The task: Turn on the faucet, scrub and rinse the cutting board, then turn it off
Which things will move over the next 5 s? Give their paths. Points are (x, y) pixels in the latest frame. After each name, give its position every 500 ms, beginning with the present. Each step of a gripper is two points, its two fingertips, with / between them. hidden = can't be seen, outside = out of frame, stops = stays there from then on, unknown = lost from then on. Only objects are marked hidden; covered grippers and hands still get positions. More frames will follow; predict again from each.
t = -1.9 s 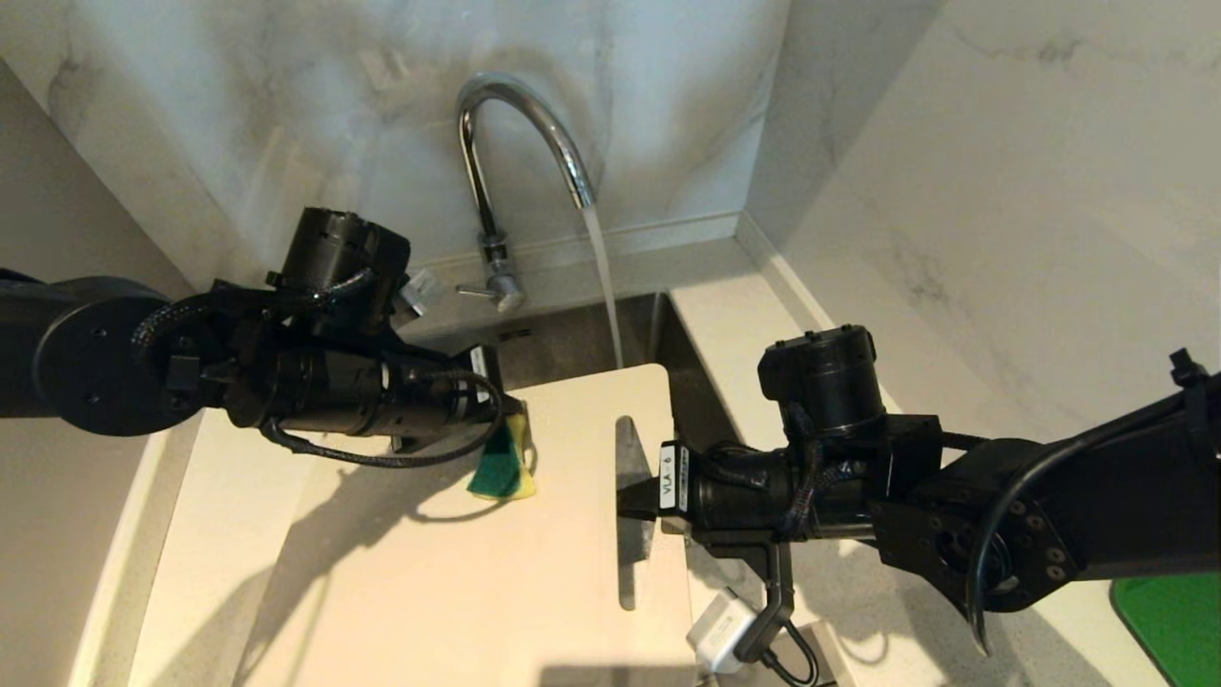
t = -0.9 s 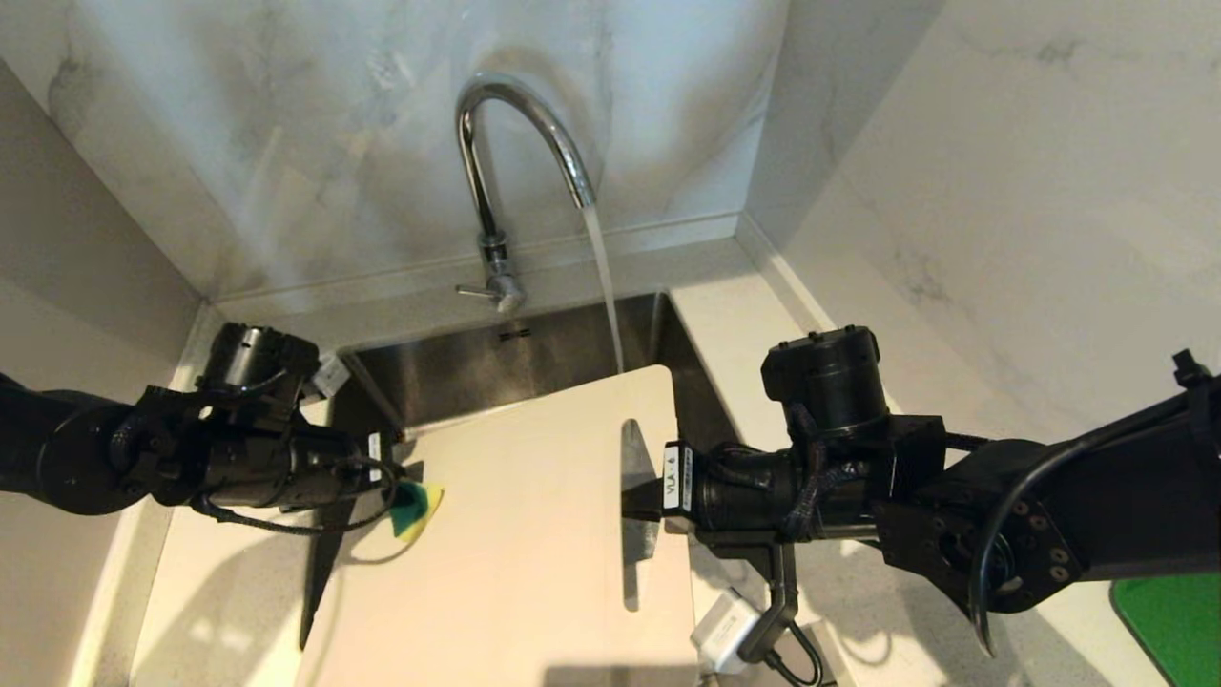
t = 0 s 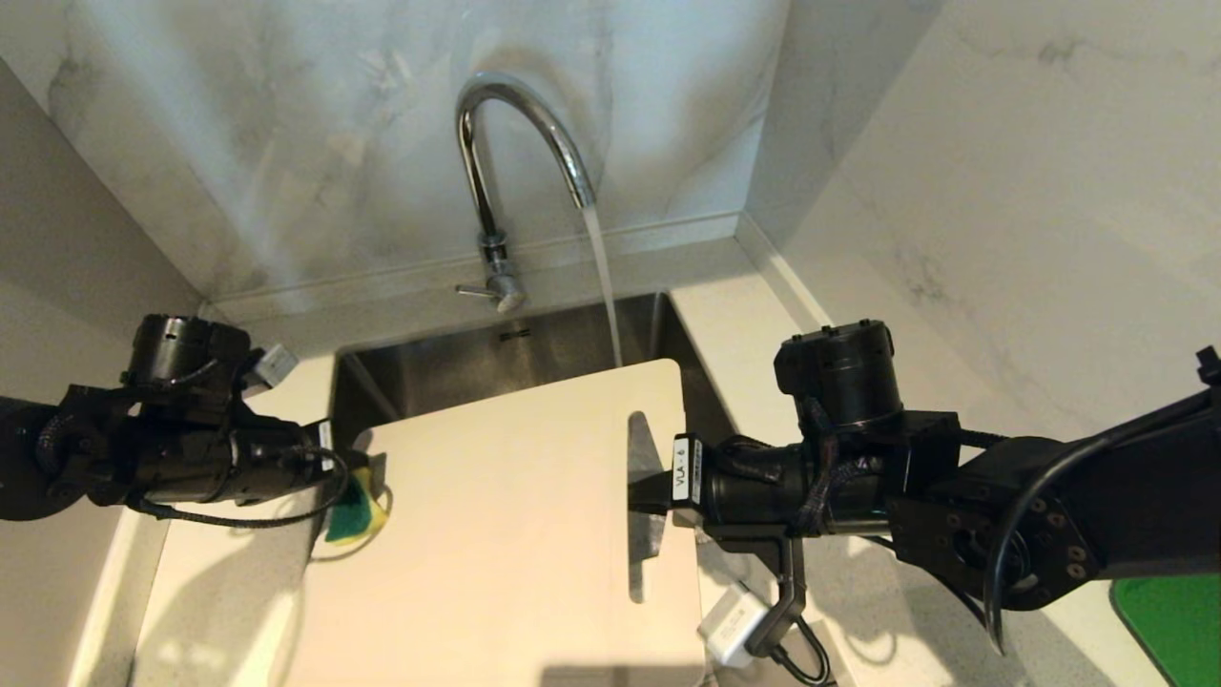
beige cutting board: (509, 552) (507, 540) (506, 531) (511, 531) (522, 529) (524, 528) (523, 526) (521, 523) (519, 513) (519, 503) (522, 498)
yellow and green sponge: (355, 508) (448, 532) (527, 558) (500, 577) (442, 584) (369, 586) (304, 573) (301, 525) (381, 516) (451, 594) (449, 636)
robot's left gripper: (359, 466)/(361, 465) (492, 459)/(495, 458) (553, 495)/(556, 494) (515, 528)/(517, 527) (443, 540)/(446, 539) (365, 539)/(367, 538) (295, 539)/(297, 538) (308, 476)/(310, 475) (407, 438)/(409, 437) (501, 552)/(505, 552) (484, 578)/(487, 579)
robot's right gripper: (620, 498)/(615, 495) (624, 494)/(618, 491) (624, 490)/(619, 487) (625, 488)/(620, 485) (628, 487)/(623, 483) (632, 486)/(627, 483) (636, 488)/(632, 484) (638, 487)/(633, 483) (637, 475)/(632, 471) stops

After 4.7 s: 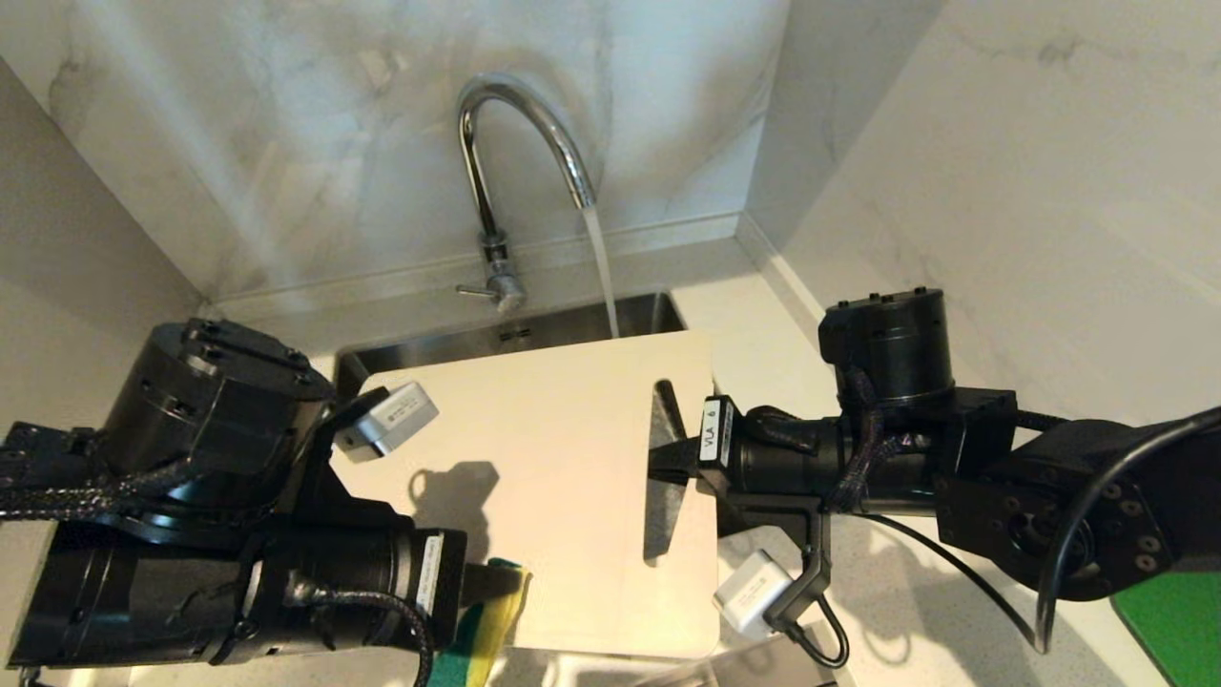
beige cutting board: (519, 500) (525, 497) (531, 496) (532, 494) (522, 491) (519, 492) (519, 490) (520, 491) (525, 494) (528, 498) (542, 523)
yellow and green sponge: (473, 639) (427, 634) (366, 629) (301, 622) (247, 593) (252, 545) (314, 502) (320, 525) (292, 528) (247, 509) (223, 479)
robot's left gripper: (506, 590)/(509, 590) (450, 575)/(453, 575) (378, 573)/(380, 573) (312, 582)/(315, 582) (254, 547)/(257, 546) (268, 482)/(270, 481) (334, 451)/(336, 450) (338, 480)/(340, 479) (299, 484)/(301, 483) (264, 469)/(266, 467) (239, 432)/(241, 430)
robot's right gripper: (639, 467)/(634, 462) (641, 467)/(636, 462) (641, 466)/(637, 462) (642, 466)/(638, 461) (644, 463)/(639, 458) (644, 466)/(640, 461) (645, 465)/(640, 460) (649, 468)/(644, 463) (652, 468)/(648, 463) (655, 471)/(650, 466) (668, 485)/(664, 480)

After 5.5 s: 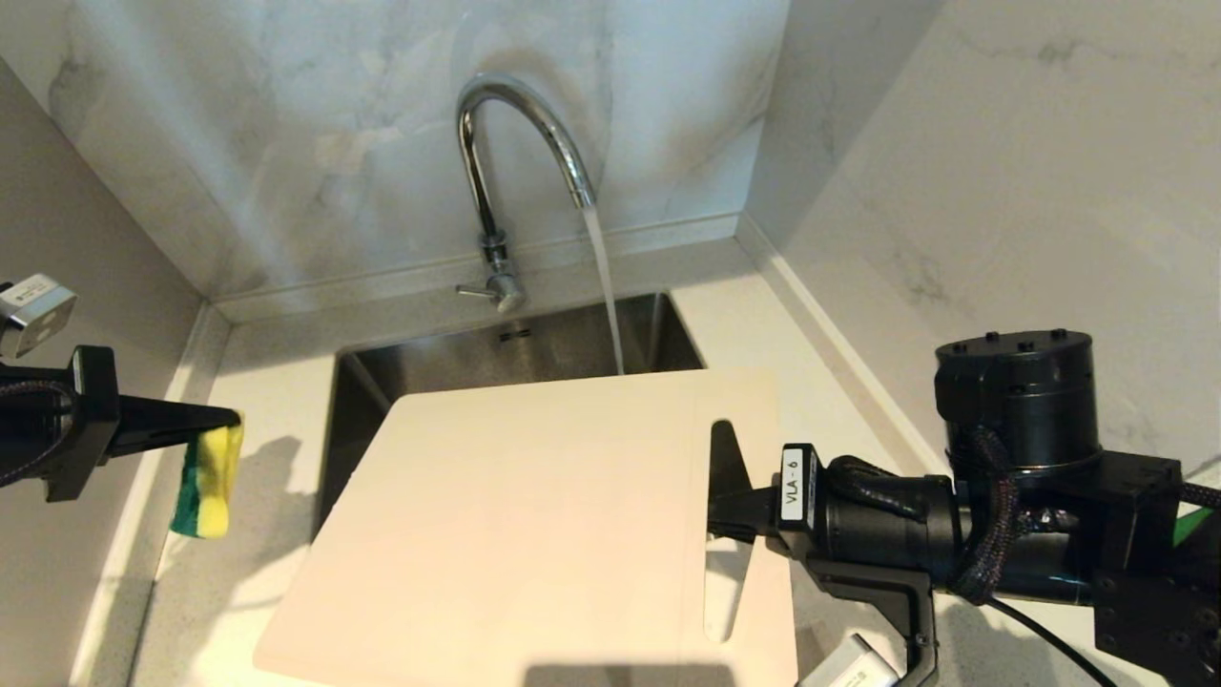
beige cutting board: (559, 544) (588, 534) (618, 508) (633, 511) (660, 518) (682, 549) (691, 550) (719, 533) (748, 511) (783, 499) (830, 481)
yellow and green sponge: (206, 479) (216, 489) (219, 494) (232, 498) (233, 498) (233, 498) (235, 496) (240, 494) (244, 494) stops
robot's left gripper: (226, 429)/(227, 427) (236, 437)/(238, 435) (242, 442)/(243, 440) (256, 447)/(257, 446) (256, 448)/(257, 446) (255, 449)/(257, 447) (256, 448)/(258, 446) (261, 447)/(263, 445) (266, 448)/(268, 446) stops
robot's right gripper: (694, 517)/(690, 512) (721, 506)/(717, 501) (742, 489)/(738, 482) (747, 492)/(744, 484) (782, 510)/(779, 501) (809, 551)/(807, 542) (818, 550)/(816, 541) (840, 537)/(837, 528) (863, 522)/(861, 513) (898, 508)/(896, 499) (936, 493)/(935, 484)

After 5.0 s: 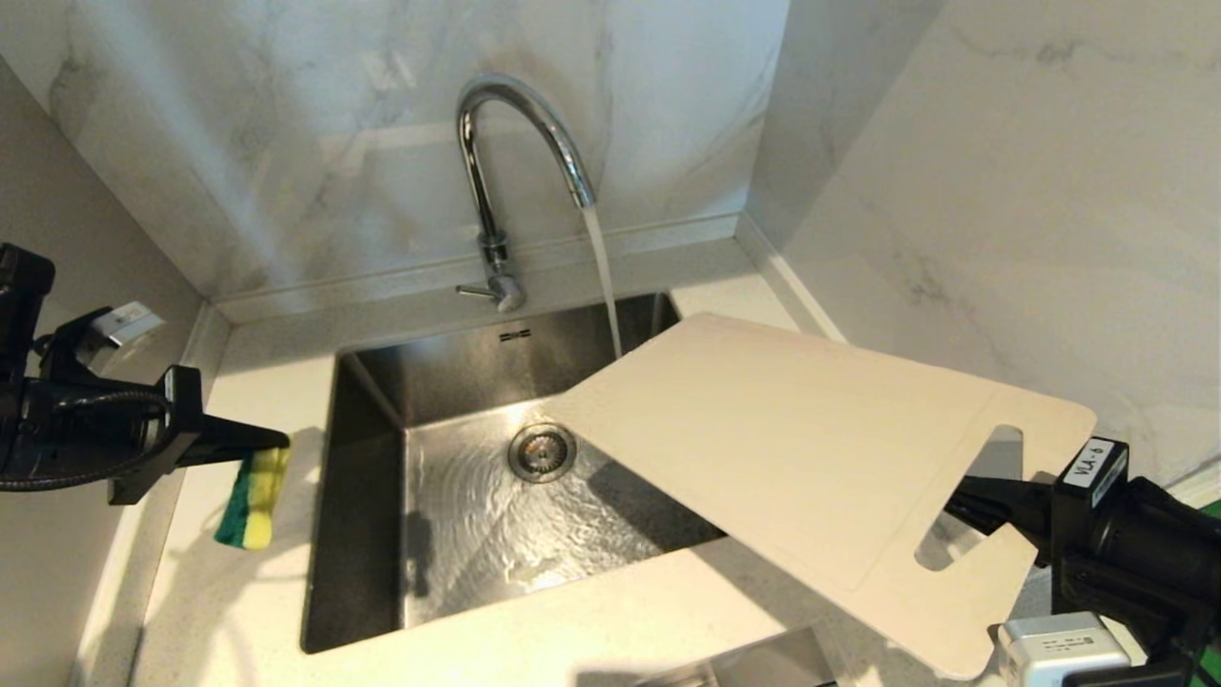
beige cutting board: (830, 481) (857, 479) (884, 478) (892, 486) (890, 489) (887, 487) (878, 487) (877, 502) (876, 522) (863, 533) (849, 539)
yellow and green sponge: (252, 492) (256, 492) (260, 492) (264, 492) (272, 494) (278, 494) (280, 493) (284, 493) stops
robot's left gripper: (274, 449)/(276, 447) (274, 451)/(276, 449) (281, 451)/(283, 449) (286, 449)/(288, 447) (292, 453)/(294, 451) (301, 452)/(303, 451) (301, 449)/(303, 447) (306, 451)/(307, 449) stops
robot's right gripper: (936, 493)/(935, 484) (987, 486)/(985, 476) (1004, 490)/(1003, 480) (1010, 501)/(1009, 491) (1008, 507)/(1007, 496) (1006, 509)/(1005, 498) (1006, 537)/(1006, 524) (1005, 578)/(1003, 560) (1011, 643)/(1008, 620) outside/(1009, 677) outside/(945, 672)

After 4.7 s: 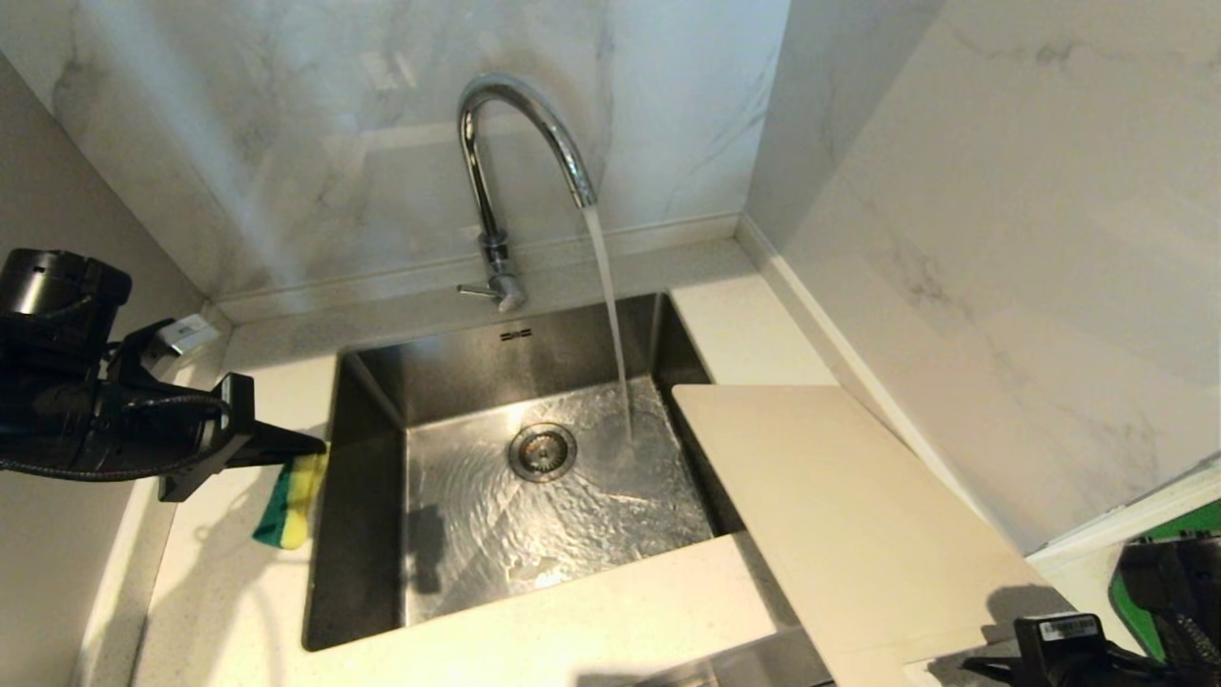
beige cutting board: (857, 538) (842, 540) (828, 542) (814, 545) (804, 549) (798, 552) (793, 552) stops
robot's right gripper: outside/(980, 680) outside/(940, 683) outside outside outside outside outside outside outside outside outside

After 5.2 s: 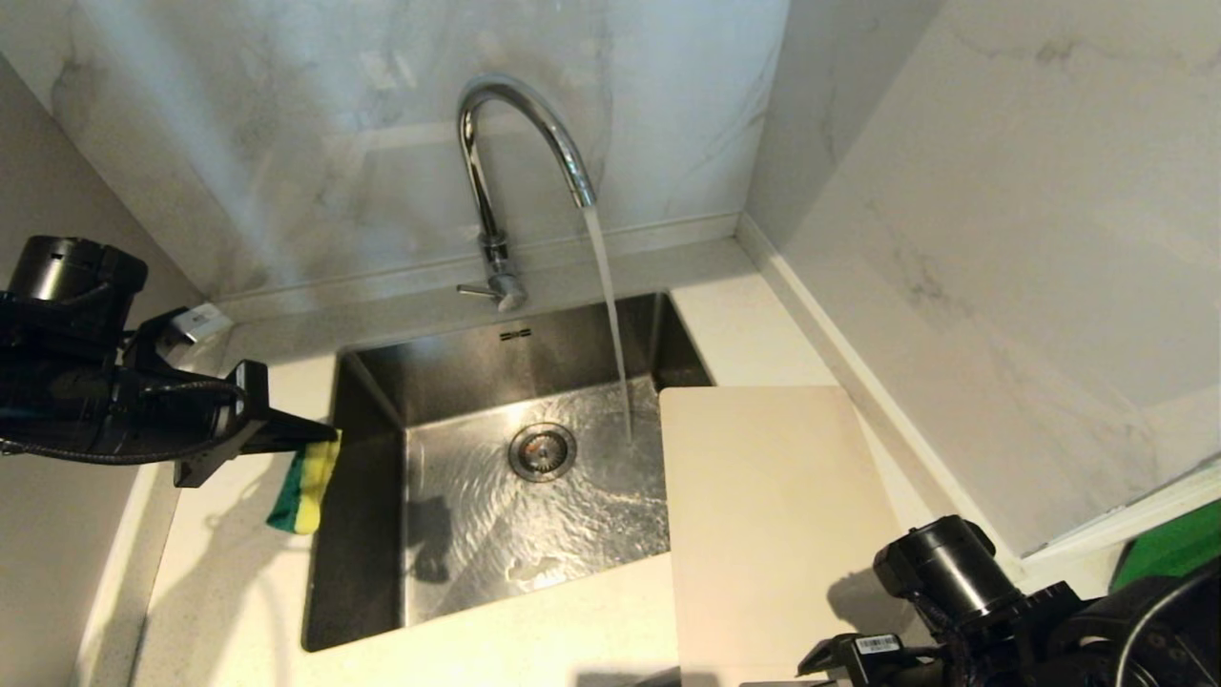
yellow and green sponge: (303, 485) (303, 483) (300, 481) (295, 486) (286, 500) (280, 502) (279, 508) (279, 513) stops
robot's left gripper: (324, 443)/(326, 442) (323, 439)/(325, 437) (322, 438)/(323, 436) (318, 442)/(320, 440) (311, 452)/(313, 450) (307, 452)/(309, 450) (306, 458)/(308, 456) (306, 466)/(308, 465) stops
robot's right gripper: outside/(813, 679) outside/(810, 617) outside/(815, 612) (837, 644)/(838, 641) (881, 594)/(882, 592) (972, 471)/(974, 470) (1107, 475)/(1109, 475) (1174, 534)/(1176, 534) outside outside outside

